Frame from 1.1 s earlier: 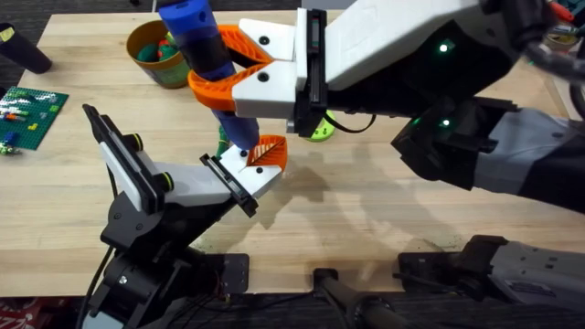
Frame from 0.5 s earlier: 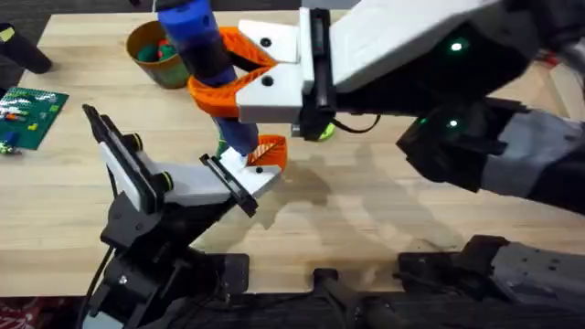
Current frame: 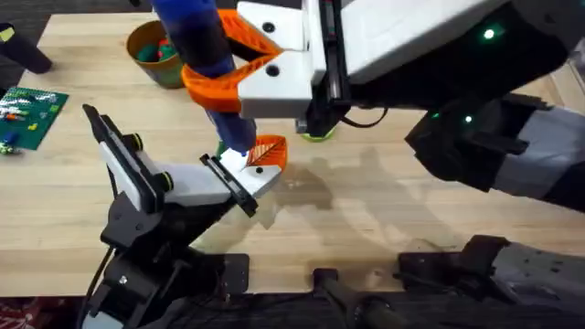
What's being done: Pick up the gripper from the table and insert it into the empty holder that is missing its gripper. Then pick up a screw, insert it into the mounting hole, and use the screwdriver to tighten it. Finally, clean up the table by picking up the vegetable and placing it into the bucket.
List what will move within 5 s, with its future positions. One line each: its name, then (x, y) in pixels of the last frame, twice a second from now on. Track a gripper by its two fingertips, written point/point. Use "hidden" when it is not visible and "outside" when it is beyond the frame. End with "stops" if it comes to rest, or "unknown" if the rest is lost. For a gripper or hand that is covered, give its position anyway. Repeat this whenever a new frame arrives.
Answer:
right gripper: (183, 70)/(191, 21) (179, 72)/(186, 23) (174, 73)/(182, 25) (173, 72)/(181, 24) (177, 67)/(185, 17) (177, 71)/(184, 25) (176, 76)/(182, 30) (174, 80)/(180, 33) (176, 79)/(182, 33) stops

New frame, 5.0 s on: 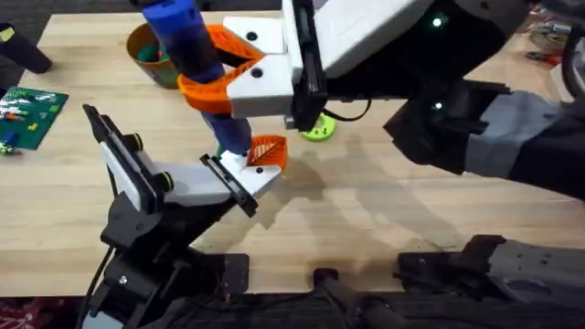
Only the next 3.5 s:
blue electric screwdriver: (203, 69) (203, 70) (203, 70) (203, 70) (203, 70) (201, 61) (204, 37) (208, 20)
right gripper: (179, 80)/(186, 35) (179, 80)/(186, 35) (179, 80)/(186, 36) (179, 80)/(186, 36) (179, 80)/(186, 36) (175, 70)/(183, 24) (171, 35)/(179, 8) (169, 7)/(177, 0)

